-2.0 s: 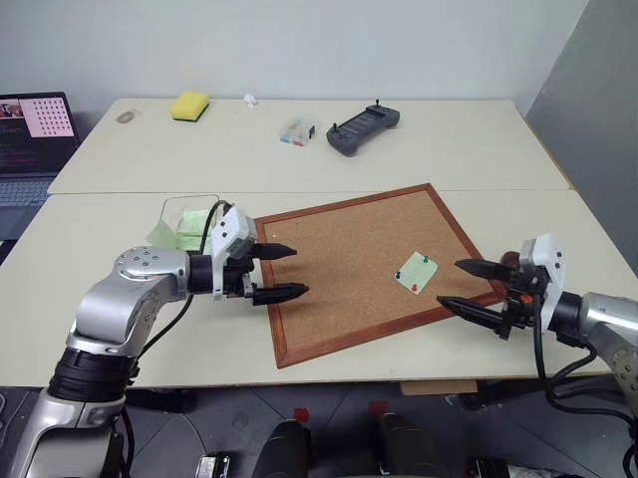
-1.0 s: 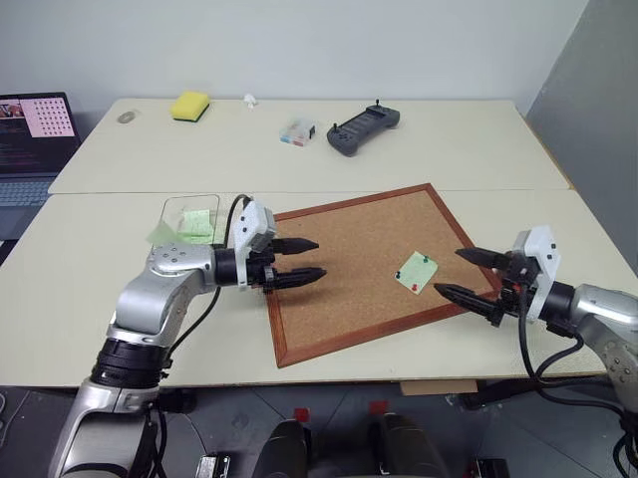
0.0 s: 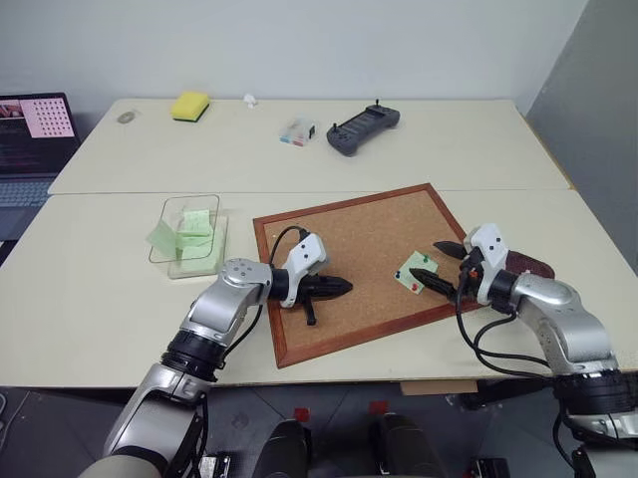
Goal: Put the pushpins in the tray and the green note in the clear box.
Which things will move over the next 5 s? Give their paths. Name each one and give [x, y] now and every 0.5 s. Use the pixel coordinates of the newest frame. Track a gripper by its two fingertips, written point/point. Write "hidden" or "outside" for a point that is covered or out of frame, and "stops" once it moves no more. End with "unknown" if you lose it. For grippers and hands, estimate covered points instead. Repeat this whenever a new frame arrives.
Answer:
green pushpin: [426, 259] [426, 259] [426, 259] [431, 248] [477, 245] [530, 257] hidden hidden hidden hidden [529, 265]
right gripper: [433, 244]/[409, 270] [425, 248]/[413, 262] [420, 251]/[417, 256] [427, 242]/[425, 245] [474, 240]/[473, 243] [525, 253]/[523, 256] [517, 256]/[514, 260] [512, 258]/[507, 263] [546, 249]/[522, 249] [523, 245]/[492, 261] [426, 271]/[411, 307]

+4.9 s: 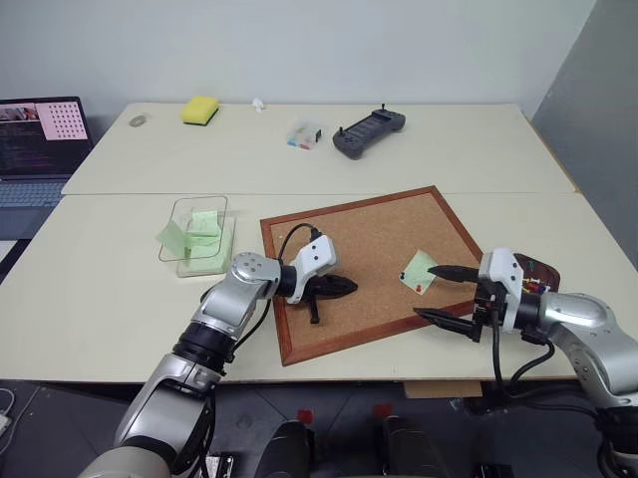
red pushpin: [418, 288] [418, 288] [418, 288] [420, 271] [484, 235] hidden hidden hidden hidden hidden [522, 265]
right gripper: [428, 270]/[413, 309] [418, 275]/[407, 301] [414, 284]/[411, 290] [417, 267]/[416, 271] [481, 230]/[480, 234] [524, 253]/[522, 256] [529, 261]/[526, 264] [523, 262]/[519, 265] [499, 261]/[490, 268] [443, 262]/[429, 282] [397, 265]/[382, 288]

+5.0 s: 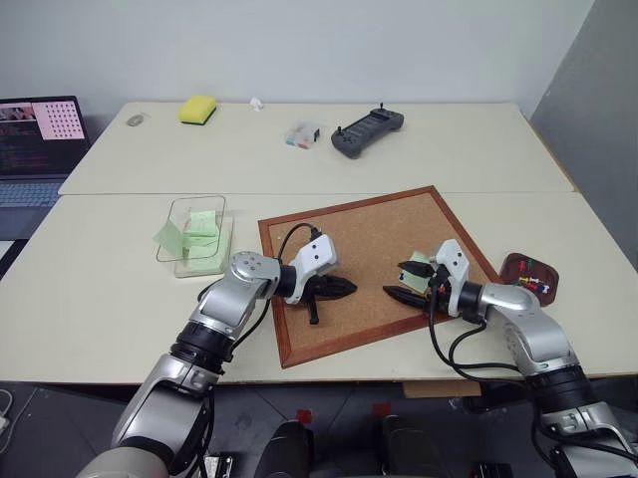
blue pushpin: [402, 276] [402, 276] [403, 260] [413, 241] [490, 243] hidden hidden hidden [531, 279] [529, 278] hidden
right gripper: [397, 265]/[382, 288] [394, 269]/[389, 276] [397, 255]/[396, 258] [408, 236]/[407, 240] [486, 237]/[484, 241] [530, 255]/[527, 258] [530, 261]/[525, 264] [556, 251]/[524, 258] [547, 231]/[514, 245] [557, 245]/[521, 258] [522, 258]/[506, 266]

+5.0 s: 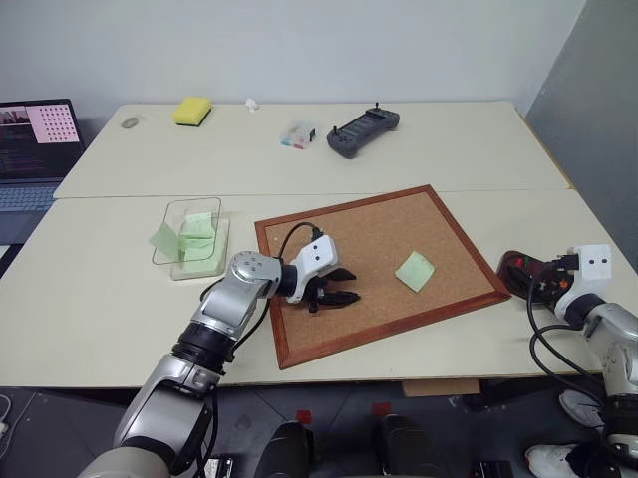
green paper note: [417, 271] [417, 271] [417, 271] [417, 271] [417, 271] [417, 271] [417, 271] [417, 271] [417, 271] [413, 274] [394, 238]
left gripper: [357, 278]/[361, 298] [356, 278]/[360, 298] [358, 278]/[362, 298] [358, 278]/[362, 299] [357, 278]/[361, 299] [357, 268]/[361, 295] [356, 255]/[362, 290] [356, 242]/[363, 285] [351, 250]/[363, 293] [351, 243]/[364, 285] [344, 215]/[359, 242]
right gripper: [522, 258]/[506, 266] [552, 256]/[517, 261] [566, 243]/[529, 243] [578, 235]/[544, 278] [572, 224]/[543, 264] [533, 231]/[506, 264] [488, 241]/[460, 267] [442, 252]/[414, 271] [431, 257]/[416, 269] [425, 264]/[419, 267] [410, 220]/[404, 225]

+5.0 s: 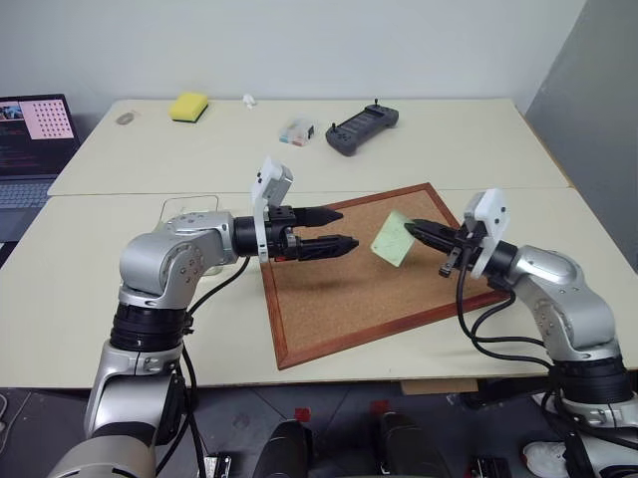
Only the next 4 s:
green paper note: [394, 238] [363, 238] [357, 239] [359, 240] [332, 226] [229, 186] [209, 215] [196, 232] [196, 232]
left gripper: [344, 215]/[359, 242] [355, 228]/[371, 254] [362, 241]/[368, 250] [363, 242]/[366, 246] [334, 228]/[337, 231] [231, 185]/[235, 188] [201, 199]/[206, 201] [203, 216]/[222, 221] [232, 228]/[273, 238]
right gripper: [410, 220]/[404, 225] [376, 219]/[372, 223] [368, 219]/[364, 223] [364, 217]/[357, 232] [379, 204]/[364, 235] [363, 187]/[346, 222] [359, 196]/[342, 230] [385, 207]/[359, 235] [428, 215]/[389, 236]

